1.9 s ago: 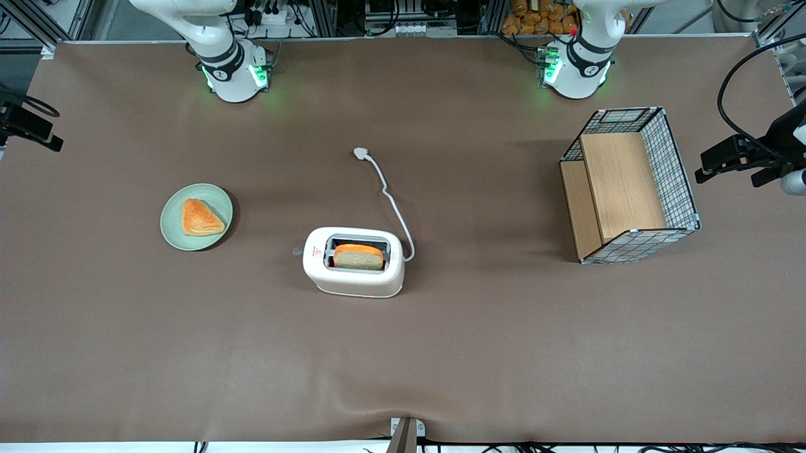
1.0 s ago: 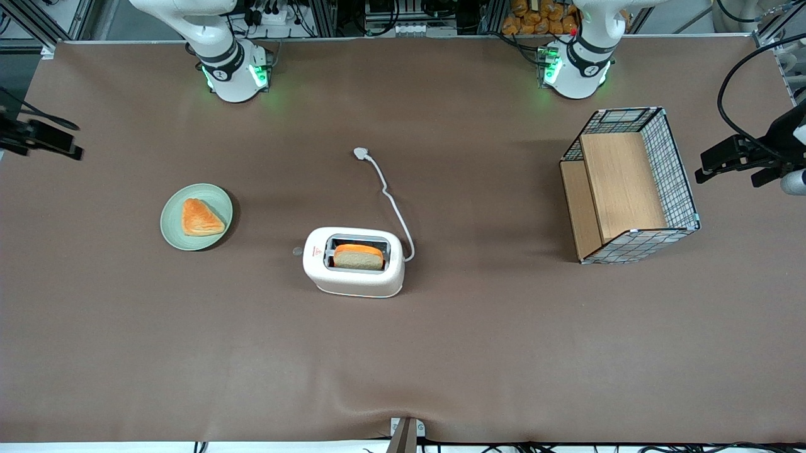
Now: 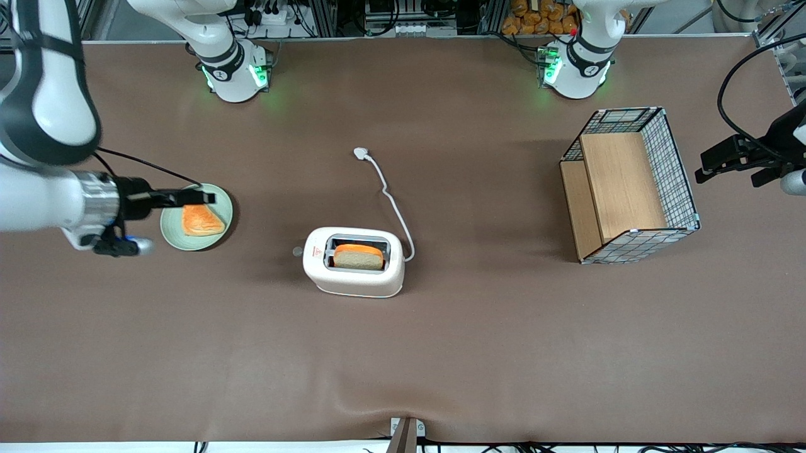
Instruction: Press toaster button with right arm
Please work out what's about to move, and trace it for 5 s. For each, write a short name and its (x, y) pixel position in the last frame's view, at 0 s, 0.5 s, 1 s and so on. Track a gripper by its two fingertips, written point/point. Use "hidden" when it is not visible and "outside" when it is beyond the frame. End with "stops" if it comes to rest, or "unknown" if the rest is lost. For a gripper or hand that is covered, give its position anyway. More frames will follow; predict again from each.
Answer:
gripper: (186, 200)/(216, 198) (220, 217)/(246, 218) (247, 224)/(263, 226) (272, 232)/(272, 232) (288, 238)/(288, 238) (291, 240)/(292, 240) (293, 244)/(294, 244) (299, 246)/(299, 246) (301, 247)/(301, 247) stops

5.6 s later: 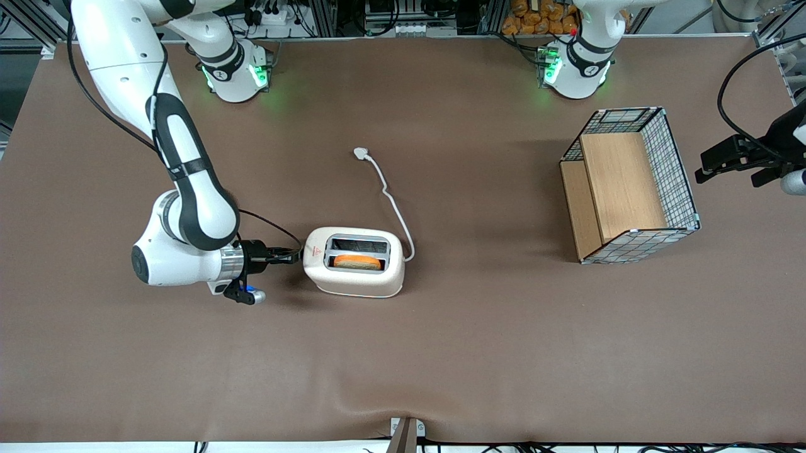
gripper: (306, 253)/(306, 253) (306, 254)/(307, 254) (307, 255)/(307, 255) (307, 255)/(308, 255) (307, 258)/(308, 258) (305, 269)/(305, 269) (294, 273)/(307, 274) (286, 273)/(307, 275) (280, 276)/(301, 277) (249, 285)/(275, 283) (174, 268)/(208, 261)

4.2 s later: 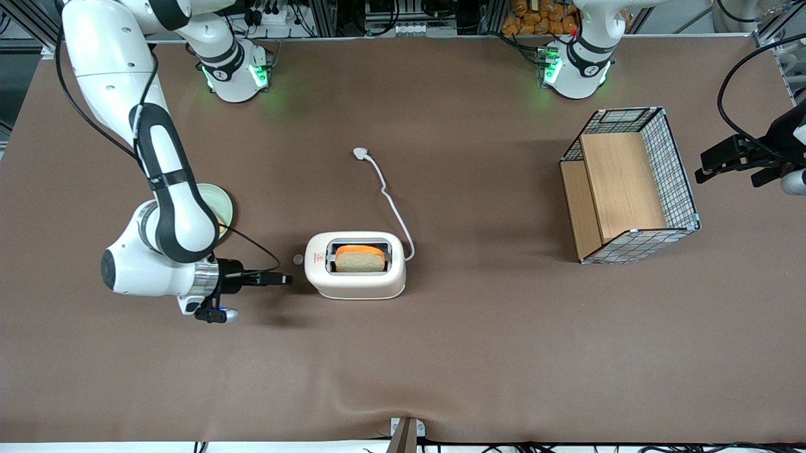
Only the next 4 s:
gripper: (268, 280)/(291, 280) (222, 285)/(252, 281) (140, 252)/(179, 245) (61, 192)/(108, 190) (56, 176)/(101, 178) (57, 150)/(103, 154) (51, 148)/(101, 154) (54, 146)/(105, 150) (52, 147)/(103, 148)

